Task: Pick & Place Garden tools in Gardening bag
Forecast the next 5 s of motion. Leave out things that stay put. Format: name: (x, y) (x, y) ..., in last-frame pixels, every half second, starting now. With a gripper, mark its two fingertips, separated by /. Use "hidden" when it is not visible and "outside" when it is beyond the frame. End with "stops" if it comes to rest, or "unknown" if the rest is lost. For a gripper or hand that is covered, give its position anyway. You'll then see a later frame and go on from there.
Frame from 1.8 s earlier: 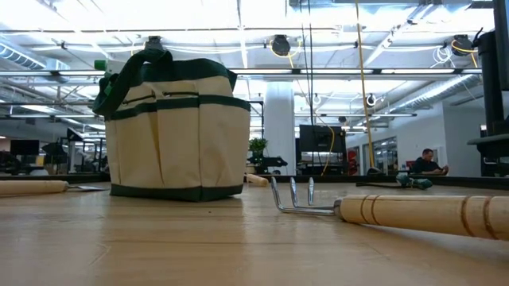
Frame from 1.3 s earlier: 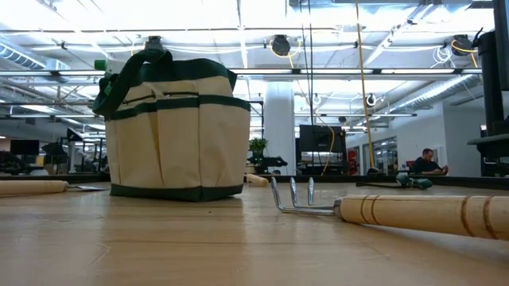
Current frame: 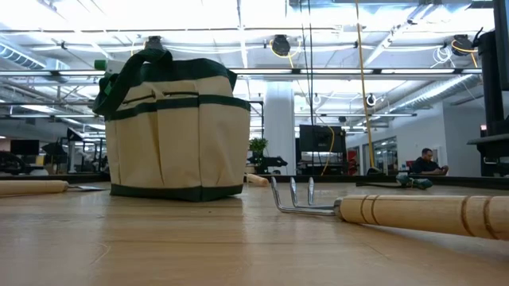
red gardening gloves: hidden hidden hidden hidden hidden (186, 15) (180, 32) (182, 41) (182, 42) (182, 42) (179, 48)
robot's right gripper: outside outside outside outside outside outside (165, 17)/(166, 20) (168, 29)/(171, 32) (169, 33)/(176, 40) (166, 26)/(175, 37) (164, 24)/(177, 39)

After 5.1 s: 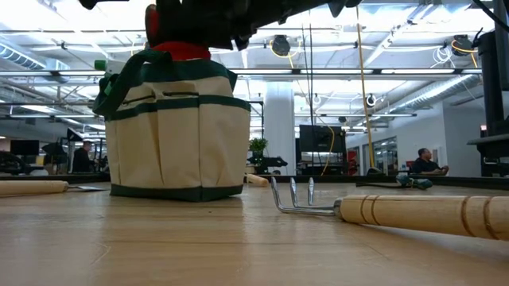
red gardening gloves: (179, 50) (174, 64) hidden hidden hidden hidden hidden hidden hidden hidden hidden
robot's left gripper: outside outside outside outside outside (129, 1)/outside (129, 2)/outside (129, 1)/outside (130, 4)/outside (116, 29)/outside (92, 61)/(103, 35)
robot's right gripper: (164, 25)/(178, 40) (163, 21)/(180, 38) (163, 19)/(180, 36) (209, 15)/(225, 23) (257, 14)/(267, 18) (285, 16)/(286, 16) (307, 19)/(307, 19) (326, 16)/(326, 16) (338, 28)/(338, 28) (346, 30)/(346, 30) (352, 39)/(352, 39)

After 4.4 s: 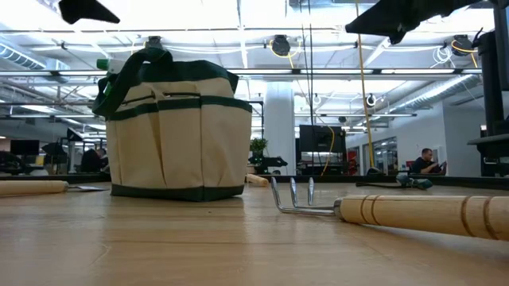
robot's left gripper: (121, 21)/outside (97, 56)/(106, 30) (75, 73)/(87, 52) (76, 75)/(92, 60) (65, 81)/(84, 72) (53, 87)/(73, 83) (47, 89)/(67, 85) (35, 88)/(47, 81) (24, 94)/(35, 86) (10, 119)/(15, 115) (12, 136)/(18, 135)
robot's right gripper: (345, 30)/(345, 30) (351, 37)/(351, 37) (353, 41)/(353, 41) stops

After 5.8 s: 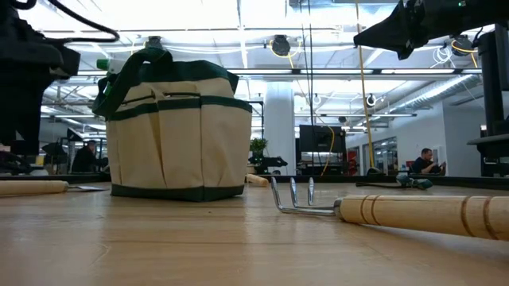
wooden-handled trowel: (46, 188) (46, 188) (46, 188) (46, 188) (49, 185) (44, 178) (27, 161) (27, 123) (42, 72) (89, 25) hidden
spray bottle with green nozzle: (127, 106) (126, 107) (121, 112) (120, 113) (120, 113) stops
robot's left gripper: (12, 144)/(33, 141) (7, 159)/(33, 164) outside/(28, 186) outside/(22, 199) (6, 198)/(13, 198) outside outside outside outside (72, 35)/(77, 30) outside
robot's right gripper: (353, 41)/(353, 41) (353, 41)/(353, 41) (353, 41)/(353, 41) (353, 41)/(353, 41) (353, 41)/(353, 41) (353, 39)/(353, 39) (352, 36)/(352, 36) (352, 34)/(352, 34) (352, 34)/(352, 34) (351, 28)/(351, 28) (347, 6)/(347, 6)

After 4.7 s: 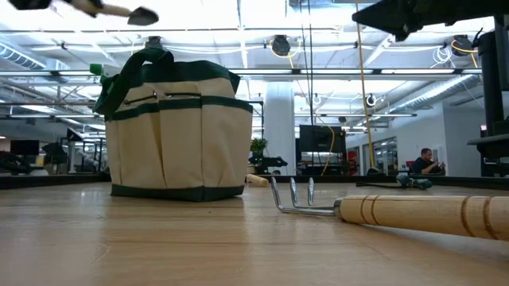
wooden-handled trowel: (110, 10) hidden hidden hidden (251, 2) (257, 3) (267, 4) (277, 4) (282, 10) (283, 20) (285, 30)
robot's left gripper: (96, 18)/(100, 12) outside outside outside outside outside outside outside outside outside outside
robot's right gripper: (351, 19)/(351, 19) outside outside outside outside outside outside outside outside outside (265, 17)/(266, 14)

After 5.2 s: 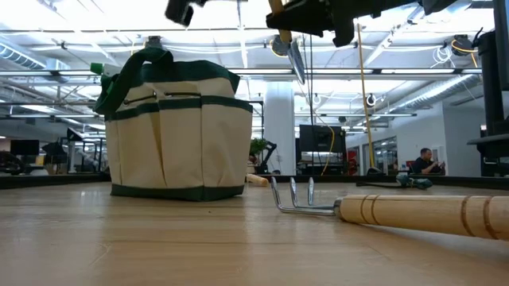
wooden-handled trowel: (285, 33) (274, 17) (263, 1) (230, 10) (197, 19) (201, 35) (204, 51) (205, 70) (204, 91) (204, 113) (204, 113)
robot's left gripper: outside (195, 10)/outside (158, 19)/(166, 1) (144, 27)/(149, 9) (139, 42)/(145, 27) (139, 44)/(146, 29) (143, 40)/(149, 25) (145, 38)/(151, 23) (145, 38)/(151, 23) (145, 39)/(151, 23) (148, 40)/(155, 24)
robot's right gripper: (267, 24)/(267, 21) outside outside outside outside (181, 24)/(183, 30) (183, 35)/(184, 41) (186, 48)/(187, 54) (188, 55)/(191, 65) (201, 25)/(205, 39) (271, 49)/(271, 56)

